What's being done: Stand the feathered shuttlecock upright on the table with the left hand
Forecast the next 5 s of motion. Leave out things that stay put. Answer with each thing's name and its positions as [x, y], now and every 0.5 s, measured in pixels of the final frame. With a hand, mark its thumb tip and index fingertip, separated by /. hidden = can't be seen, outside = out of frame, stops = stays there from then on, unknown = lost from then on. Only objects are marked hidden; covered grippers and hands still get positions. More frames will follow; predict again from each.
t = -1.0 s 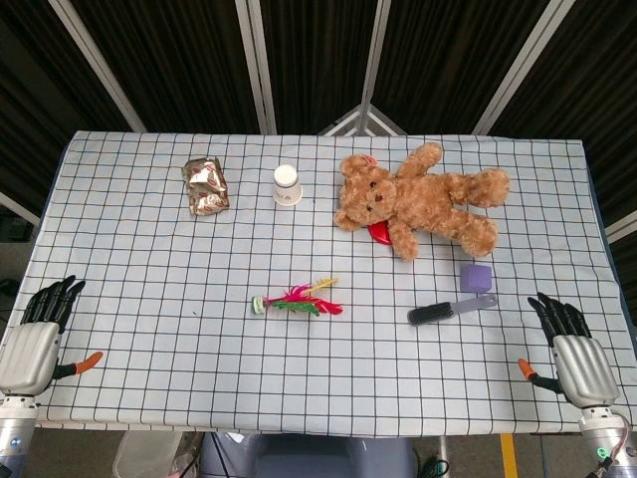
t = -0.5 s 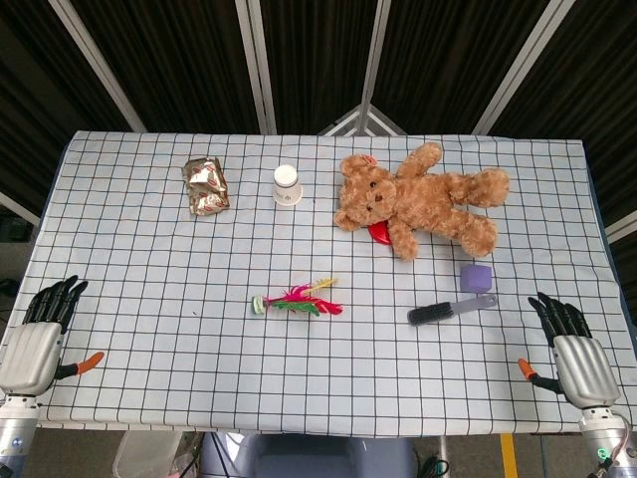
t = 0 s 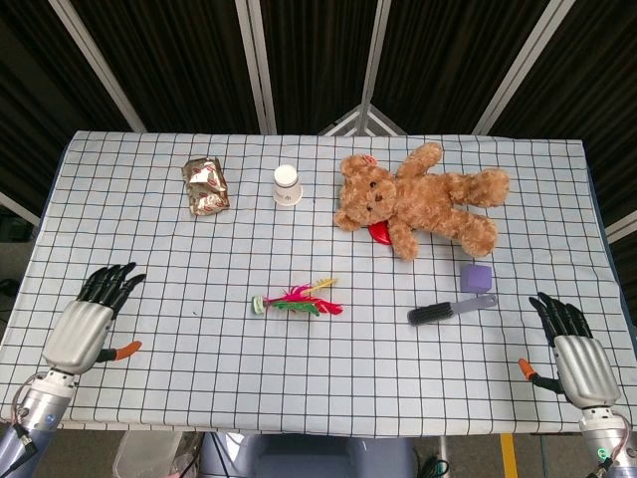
colorful feathered shuttlecock: [296, 301] [296, 301] [296, 301] [296, 301] [296, 300] [302, 301] [306, 298] [293, 287] [279, 293] [262, 292] [268, 292]
left robot hand: [140, 344]/[145, 276] [218, 319]/[227, 292] [271, 317]/[278, 296] [302, 316]/[308, 300] [307, 312]/[310, 302] [308, 306]/[309, 300] [300, 295]/[300, 291] [276, 289]/[275, 284] [264, 294]/[263, 290] [256, 300]/[256, 296] [255, 304]/[257, 291]

